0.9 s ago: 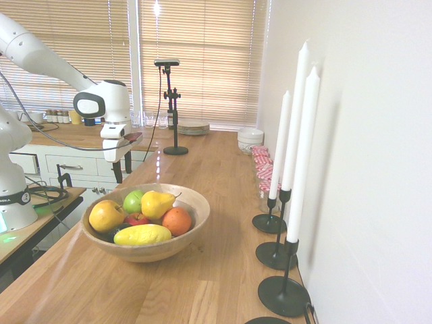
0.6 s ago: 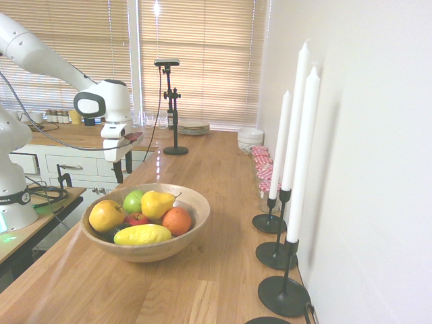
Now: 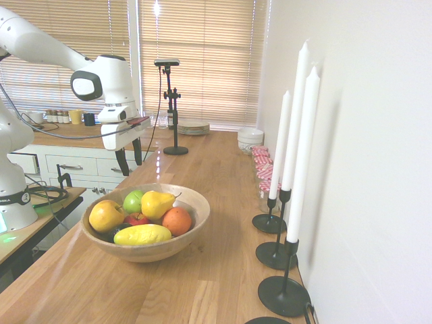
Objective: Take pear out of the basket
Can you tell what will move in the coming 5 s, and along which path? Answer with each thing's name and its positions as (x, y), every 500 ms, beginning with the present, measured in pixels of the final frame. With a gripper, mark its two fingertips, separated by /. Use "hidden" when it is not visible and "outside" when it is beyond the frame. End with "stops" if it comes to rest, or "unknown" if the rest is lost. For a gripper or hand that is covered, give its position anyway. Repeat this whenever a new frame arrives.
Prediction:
yellow pear: (157, 205) (157, 205) (157, 205) (157, 205) (157, 205) (157, 205) (158, 204) (160, 197) (171, 162) (186, 147) (182, 170)
robot gripper: (126, 176)/(139, 165) (138, 176)/(153, 163) (139, 186)/(159, 170) (136, 205)/(157, 187) (138, 215)/(157, 196) (151, 218)/(166, 198) (153, 219)/(167, 200) (156, 212)/(169, 195) (169, 175)/(180, 160) (187, 157)/(191, 145) (183, 180)/(186, 168)

